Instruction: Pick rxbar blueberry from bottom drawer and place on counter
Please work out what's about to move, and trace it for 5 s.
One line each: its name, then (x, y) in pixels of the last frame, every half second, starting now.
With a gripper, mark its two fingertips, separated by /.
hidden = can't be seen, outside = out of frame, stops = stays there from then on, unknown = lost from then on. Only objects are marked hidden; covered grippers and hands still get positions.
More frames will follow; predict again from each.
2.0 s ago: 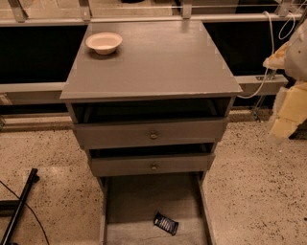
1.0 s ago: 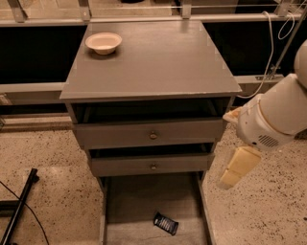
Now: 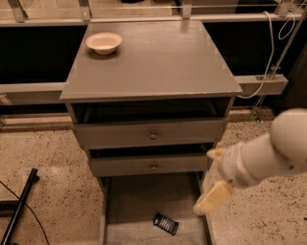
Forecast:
robot gripper: (197, 212)/(208, 154) (179, 223)/(192, 171) (172, 227)/(186, 178) (166, 227)/(177, 177) (159, 225)/(171, 178) (159, 228)/(170, 187) (158, 230)/(169, 193) (157, 233)/(169, 199) (156, 234)/(167, 200) (161, 235)/(174, 201) (163, 234)/(175, 204)

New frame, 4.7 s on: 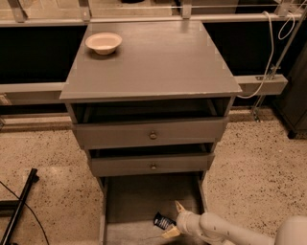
dark blue snack bar: (166, 224) (166, 223) (166, 223) (166, 221) (165, 217) (160, 214) (155, 210) (150, 210) (148, 212) (151, 205) (157, 189)
robot gripper: (163, 236)/(176, 201) (164, 233)/(174, 205) (164, 231)/(173, 209) (164, 228)/(171, 211) (163, 223)/(168, 211) (159, 221)/(163, 207) (156, 219)/(158, 202) (150, 219)/(153, 201) (148, 221)/(150, 203) (152, 214)/(154, 195) (159, 198)/(160, 178)

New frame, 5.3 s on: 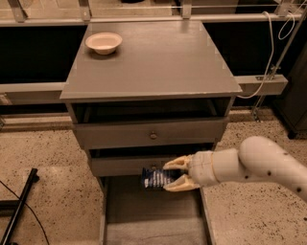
dark blue snack bar: (161, 179) (160, 148) (165, 114) (168, 103) (167, 94) (165, 68) (173, 52) (183, 53) (184, 54) (185, 58) (192, 78)
robot gripper: (164, 188)/(164, 167) (163, 157)/(164, 137) (166, 123)/(173, 104) (169, 111)/(176, 94) (167, 101)/(175, 84) (164, 75)/(173, 61) (172, 58)/(182, 47) (182, 59)/(190, 49) (182, 59)/(191, 49) (183, 59)/(192, 50) (172, 70)/(206, 44)

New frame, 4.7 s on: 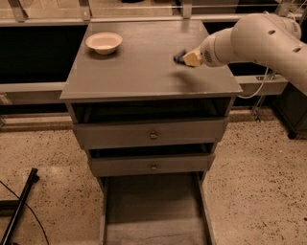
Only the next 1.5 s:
dark blue snack bar: (186, 59) (192, 78) stops
robot gripper: (183, 58)/(192, 50) (172, 70)/(206, 44) (184, 75)/(220, 49) (197, 80)/(235, 54)

